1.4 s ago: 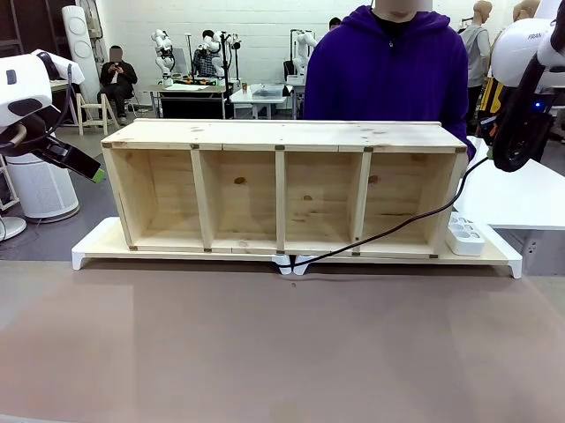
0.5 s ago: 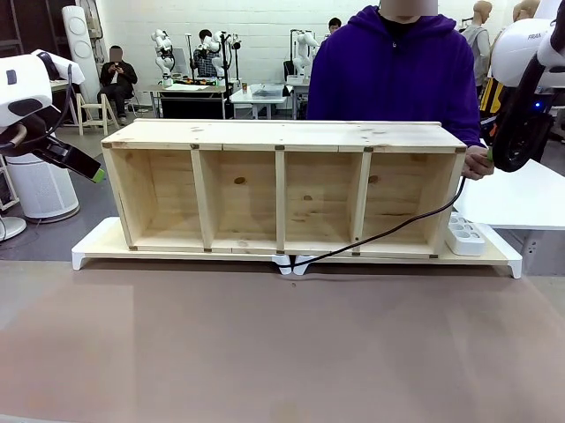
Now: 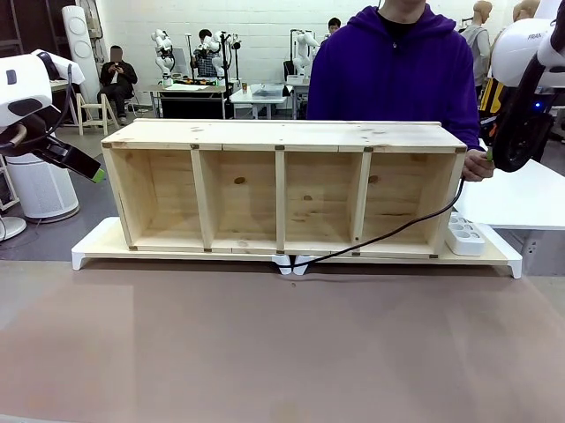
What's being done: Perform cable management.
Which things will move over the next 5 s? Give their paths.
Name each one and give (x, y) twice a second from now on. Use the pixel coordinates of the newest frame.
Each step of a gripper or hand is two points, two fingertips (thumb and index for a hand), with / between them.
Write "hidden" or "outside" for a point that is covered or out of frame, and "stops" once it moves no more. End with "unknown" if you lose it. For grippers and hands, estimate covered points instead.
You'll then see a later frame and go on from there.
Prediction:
black power cable with plug: (409, 224) (408, 227) (408, 231) (407, 234) (415, 244) (422, 263) (444, 337) (437, 337) (430, 342) (423, 347) (421, 348)
human hand: (488, 164)/(467, 175) (494, 170)/(484, 183) (500, 177)/(500, 191) (506, 183)/(516, 198) (521, 200)/(531, 209) (549, 204)/(558, 211) (563, 199)/(561, 213) (563, 182)/(559, 196) (519, 193)/(519, 204) (463, 211)/(469, 218) (452, 217)/(458, 222)
robot's right gripper: (502, 157)/(488, 158) (514, 153)/(481, 154) stops

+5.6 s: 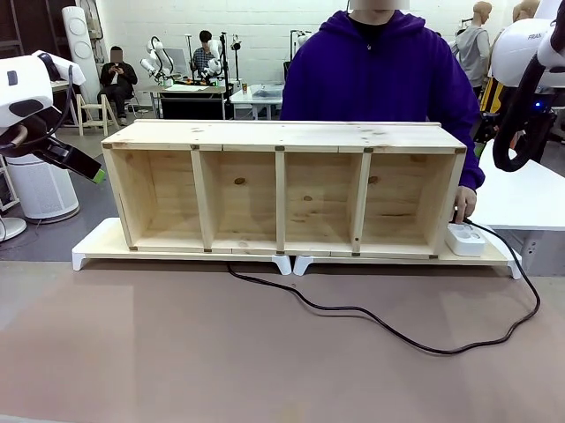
black power cable with plug: (421, 347) (423, 345) (424, 345) (426, 344) (429, 341) stops
human hand: (453, 214)/(459, 223) (453, 212)/(460, 223) (453, 212)/(460, 222) (453, 212)/(460, 222) (453, 212)/(459, 220) (452, 216)/(459, 221) (451, 219)/(458, 222) (453, 215)/(474, 218) (453, 216)/(468, 218) (453, 219)/(467, 219) outside

